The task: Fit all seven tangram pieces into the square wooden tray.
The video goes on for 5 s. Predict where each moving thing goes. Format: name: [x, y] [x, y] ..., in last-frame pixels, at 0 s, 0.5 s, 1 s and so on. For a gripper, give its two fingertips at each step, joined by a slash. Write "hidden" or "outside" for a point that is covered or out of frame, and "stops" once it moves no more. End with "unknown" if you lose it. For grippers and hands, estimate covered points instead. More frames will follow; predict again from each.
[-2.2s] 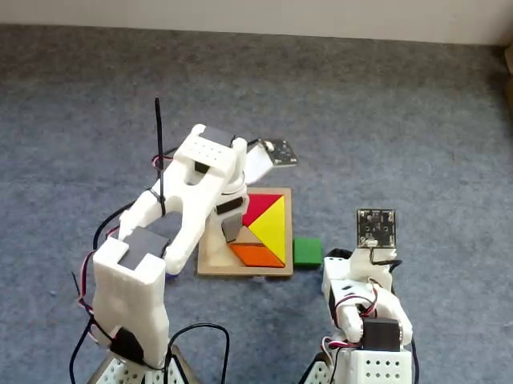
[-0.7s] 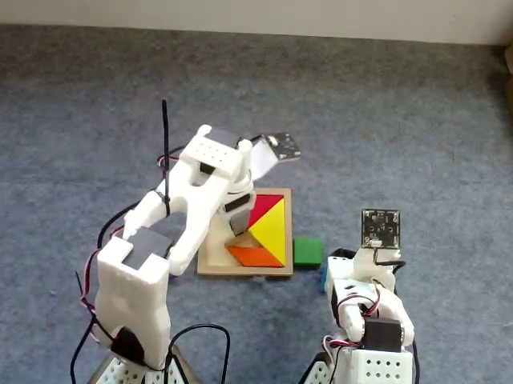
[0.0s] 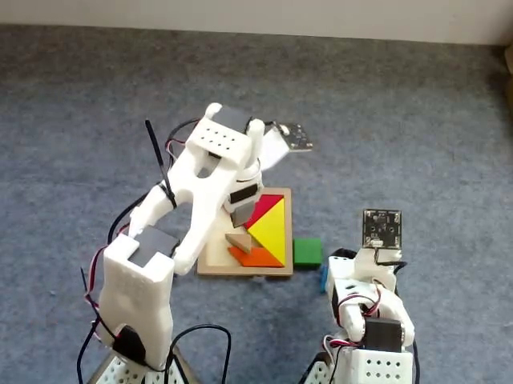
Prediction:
left gripper: [236, 227]/[230, 224] [241, 254]/[235, 249] [249, 252]/[242, 247] [243, 244]/[236, 239] [194, 241]/[187, 237] [139, 263]/[131, 259] [129, 277]/[121, 274] stops
right gripper: [351, 278]/[361, 278] [351, 278]/[361, 278] [351, 278]/[361, 278] [351, 278]/[361, 278] [352, 279]/[361, 279] [348, 279]/[357, 278] [335, 275]/[346, 270] [313, 268]/[330, 254] [305, 268]/[320, 246] [305, 273]/[314, 245] [305, 278]/[309, 243]

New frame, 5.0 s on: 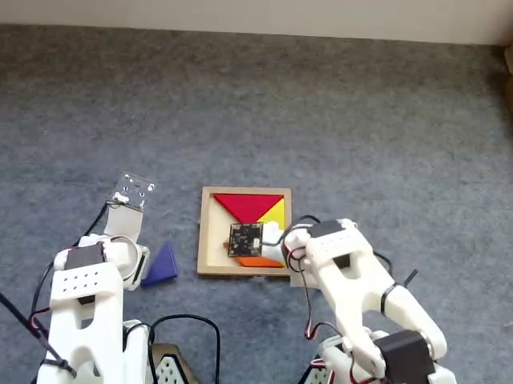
right gripper: [305, 278]/[309, 243] [305, 263]/[309, 239] [244, 218]/[263, 203] [215, 236]/[234, 221] [215, 237]/[234, 222] [214, 242]/[232, 226] [215, 242]/[232, 225] [221, 218]/[242, 204] [306, 242]/[330, 233] [313, 261]/[337, 252] [320, 275]/[342, 267]

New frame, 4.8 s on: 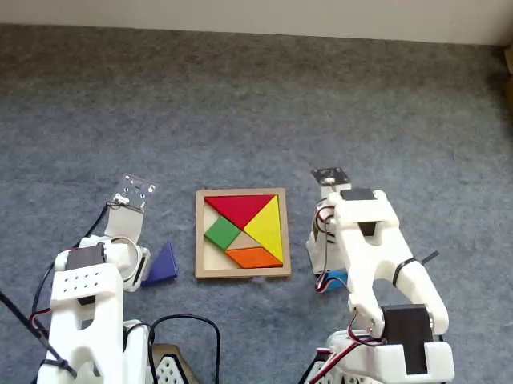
small light blue triangle: [335, 279] [337, 282] [334, 285] [331, 288] [327, 259] [323, 231] hidden hidden hidden hidden hidden
right gripper: [317, 272]/[341, 264] [323, 280]/[344, 270] [329, 288]/[348, 278] [335, 297]/[353, 285] [332, 268]/[352, 258] [329, 240]/[350, 231] [318, 242]/[341, 233] [312, 242]/[333, 233] [311, 240]/[331, 231] [312, 235]/[331, 226] [302, 219]/[320, 210]

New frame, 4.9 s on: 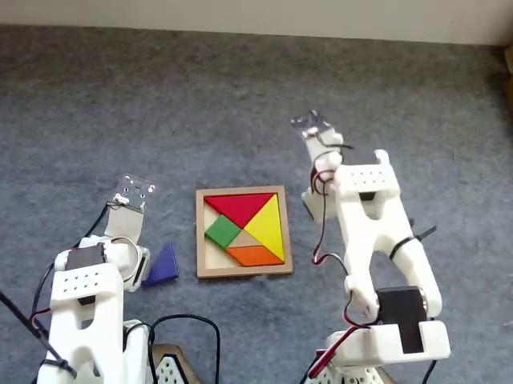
small light blue triangle: hidden hidden hidden hidden hidden hidden [231, 211] hidden hidden hidden [222, 234]
right gripper: [315, 220]/[333, 212] [254, 218]/[270, 206] [219, 227]/[234, 214] [221, 231]/[237, 216] [228, 231]/[245, 213] [238, 221]/[256, 205] [246, 218]/[263, 203] [232, 224]/[249, 209] [219, 230]/[236, 214] [227, 231]/[240, 218] [234, 232]/[245, 222]

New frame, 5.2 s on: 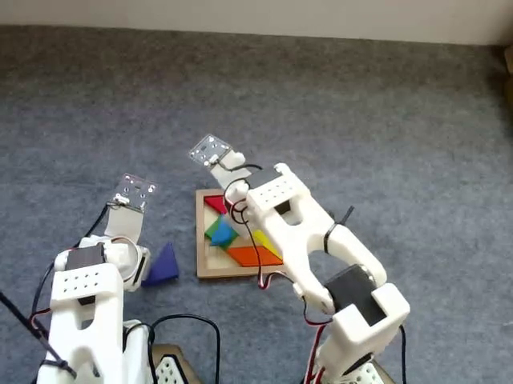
right gripper: [237, 233]/[247, 223] [236, 228]/[245, 219] [220, 253]/[236, 236] [215, 259]/[231, 238] [211, 257]/[227, 235] [210, 241]/[226, 226] [211, 244]/[225, 227] [209, 245]/[223, 228] [207, 237]/[222, 224] [209, 229]/[222, 217] [226, 224]/[239, 214]

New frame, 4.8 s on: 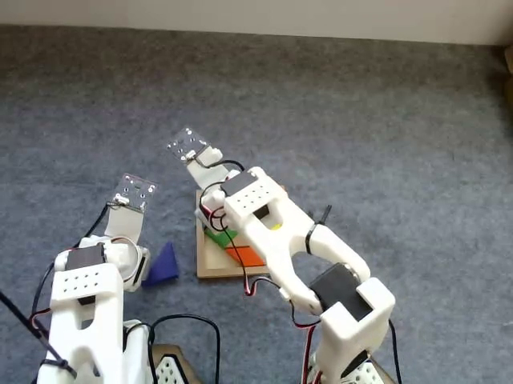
purple triangle: [162, 267] [162, 267] [168, 269] hidden hidden [169, 268] [169, 263] [170, 261] [170, 259] [169, 256] [168, 252]
left gripper: [131, 277]/[123, 274] [133, 277]/[123, 274] [154, 276]/[123, 268] [166, 277]/[134, 264] [177, 282]/[149, 266] [191, 279]/[156, 261] [183, 277]/[155, 255] [178, 276]/[150, 253] [180, 278]/[151, 255] [179, 279]/[155, 257] [172, 274]/[156, 257]
right gripper: [211, 224]/[223, 214] [249, 223]/[263, 214] [307, 244]/[324, 237] [336, 268]/[353, 264] [340, 279]/[355, 277] stops

